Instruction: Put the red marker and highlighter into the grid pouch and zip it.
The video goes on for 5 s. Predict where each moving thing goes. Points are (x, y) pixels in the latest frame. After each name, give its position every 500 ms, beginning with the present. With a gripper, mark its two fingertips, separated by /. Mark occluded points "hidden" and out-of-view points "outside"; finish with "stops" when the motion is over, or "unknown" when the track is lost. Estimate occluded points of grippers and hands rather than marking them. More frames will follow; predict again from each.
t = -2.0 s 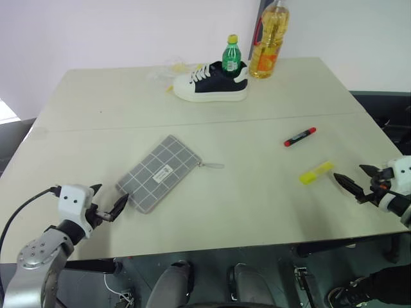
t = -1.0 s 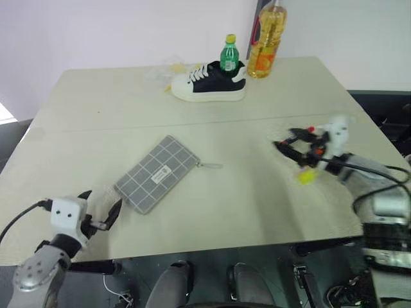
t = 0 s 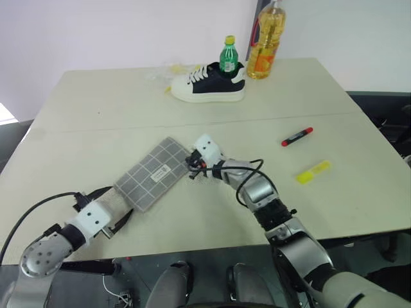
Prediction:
grey grid pouch: (155, 175) (154, 175) (154, 172) (178, 159) (193, 154) (204, 151) (219, 146) (213, 144) (205, 146) (208, 144) (199, 142)
red and black marker: (297, 137) (297, 137) (293, 135) (291, 134) (293, 135) (296, 135) (298, 136) (299, 137) (299, 137) (295, 136) (285, 100)
left gripper: (112, 187)/(134, 209) (130, 175)/(144, 203) (150, 189)/(149, 196) (165, 168)/(169, 171) (179, 163)/(184, 166) (193, 160)/(197, 163) (209, 156)/(213, 158) (205, 153)/(209, 157) (197, 156)/(200, 159) (199, 155)/(202, 158) (189, 153)/(192, 156)
right gripper: (186, 160)/(187, 158) (186, 162)/(187, 160) (182, 163)/(184, 160) (216, 142)/(228, 130) (222, 141)/(229, 134) (222, 150)/(224, 143) (218, 165)/(221, 153) (250, 155)/(259, 135) (290, 139)/(302, 126) (293, 137)/(300, 131) (285, 104)/(289, 102)

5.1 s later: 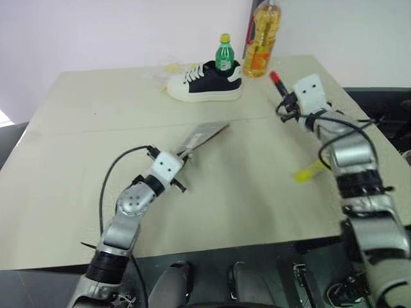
grey grid pouch: (196, 141) (200, 149) (202, 152) (214, 161) (220, 157) (224, 153) (221, 151) (214, 151) (213, 153) (219, 159) (222, 157)
red and black marker: (283, 90) (246, 143) (240, 146) (235, 158) hidden hidden hidden hidden hidden hidden hidden
yellow highlighter: (311, 171) (311, 171) (311, 171) (311, 171) (313, 171) (315, 172) (301, 168) (271, 158) (252, 152) (247, 159) (243, 164)
left gripper: (186, 152)/(189, 155) (182, 157)/(186, 161) (185, 161)/(189, 165) (202, 167)/(204, 172) (207, 165)/(210, 170) (210, 163)/(213, 168) (206, 162)/(210, 166) (197, 160)/(201, 165) (195, 162)/(198, 166) (203, 166)/(206, 171) (208, 162)/(211, 168)
right gripper: (283, 96)/(286, 94) (255, 145)/(255, 140) (249, 148)/(250, 142) (233, 157)/(233, 153) (266, 163)/(262, 154) (306, 169)/(298, 156) (305, 171)/(299, 159) (273, 162)/(271, 150) (253, 157)/(253, 145) (244, 164)/(243, 152) (237, 164)/(238, 148)

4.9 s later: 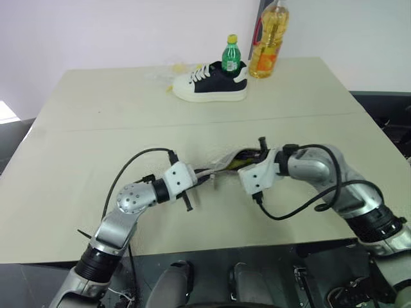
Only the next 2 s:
grey grid pouch: (223, 164) (219, 139) (227, 127) (222, 133) (216, 145)
left gripper: (209, 169)/(211, 175) (206, 144)/(209, 148) (213, 133)/(215, 136) (209, 137)/(212, 140) (200, 146)/(204, 148)
right gripper: (238, 169)/(236, 157) (236, 150)/(244, 126) (218, 153)/(230, 136) (232, 137)/(234, 134) (274, 107)/(275, 105)

